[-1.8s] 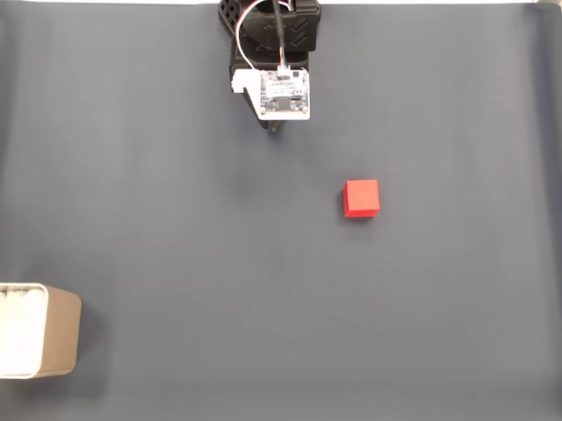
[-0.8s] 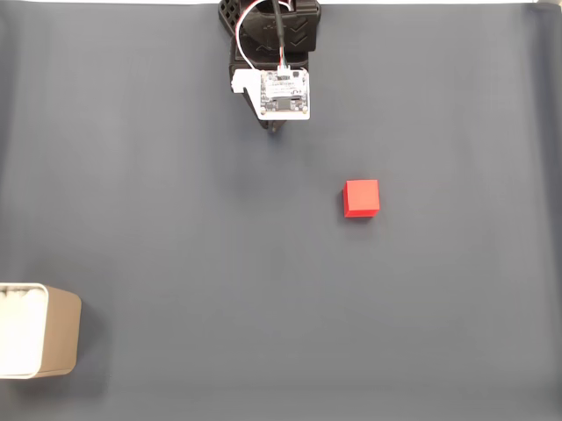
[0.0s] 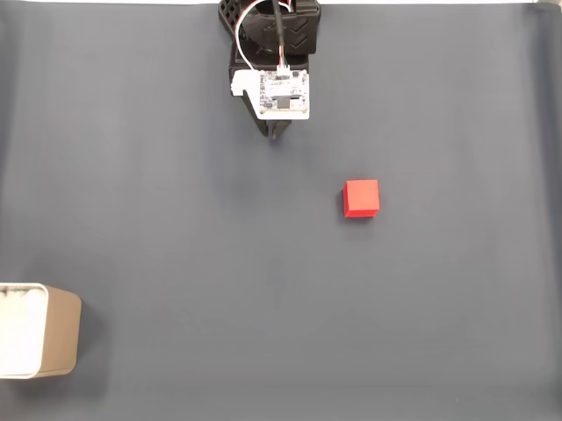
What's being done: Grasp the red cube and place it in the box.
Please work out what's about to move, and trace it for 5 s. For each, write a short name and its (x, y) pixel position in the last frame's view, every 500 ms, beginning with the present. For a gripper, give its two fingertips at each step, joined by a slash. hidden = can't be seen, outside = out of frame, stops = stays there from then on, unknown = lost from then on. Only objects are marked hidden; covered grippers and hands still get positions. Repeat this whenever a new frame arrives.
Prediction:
black robot gripper: (266, 136)/(274, 139) (263, 163)/(271, 165) (276, 157)/(287, 159) (316, 138)/(335, 139) (336, 139)/(387, 136) (340, 152)/(407, 141) (343, 167)/(423, 149) (339, 180)/(419, 164) (327, 188)/(406, 176) (327, 199)/(405, 189) (336, 201)/(412, 188)

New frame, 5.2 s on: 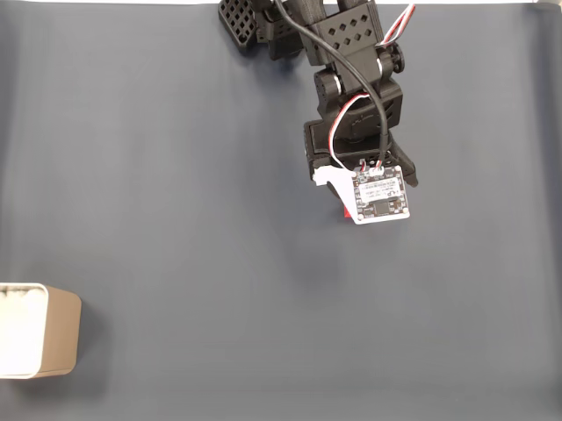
red cube: (361, 198) (361, 198) (362, 199) (362, 200) (365, 201) (357, 205) (304, 218) (252, 231) (178, 255) (113, 276) (66, 297)
black robot gripper: (341, 201)/(415, 186) (343, 204)/(417, 189) (344, 205)/(413, 192) (346, 207)/(408, 195) (347, 208)/(398, 200) (339, 212)/(376, 208) (285, 222)/(327, 224) (232, 232)/(278, 240) (158, 255)/(206, 270) (92, 274)/(138, 297) (48, 290)/(88, 319)

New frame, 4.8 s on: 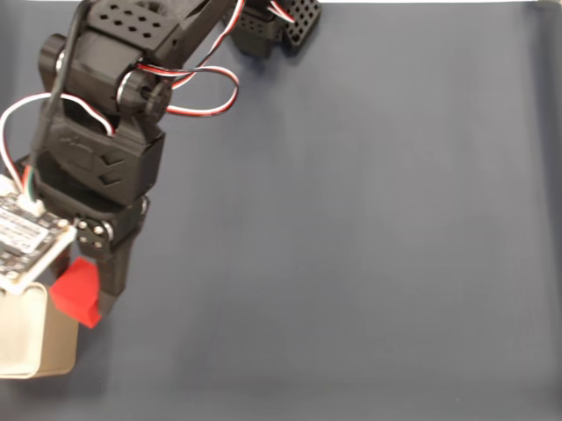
red cube: (79, 292) (46, 304) (13, 317) hidden hidden hidden (0, 332) (17, 329) (18, 324) stops
black robot gripper: (58, 286)/(104, 314) (34, 297)/(66, 327) (10, 308)/(28, 340) (0, 315)/(7, 349) (0, 318)/(2, 354) (0, 318)/(5, 356) (0, 318)/(8, 359) (0, 318)/(40, 373) (0, 318)/(46, 375) (0, 318)/(9, 347) (31, 326)/(40, 340)

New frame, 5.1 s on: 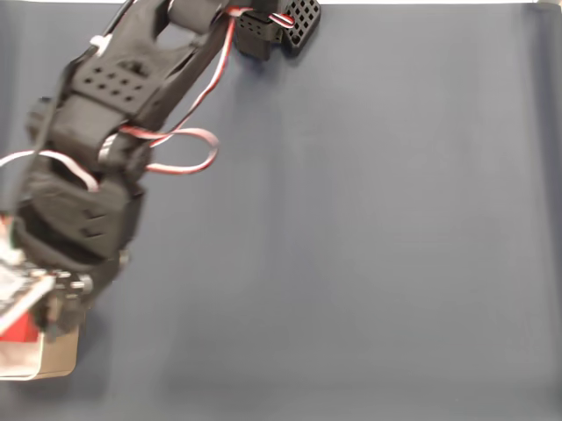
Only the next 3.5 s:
black robot gripper: (39, 328)/(50, 339) (172, 289)/(184, 296) (247, 232)/(259, 236) (266, 184)/(276, 187) (266, 162)/(275, 165) (265, 137)/(273, 140) (267, 128)/(275, 132) (267, 128)/(275, 131)

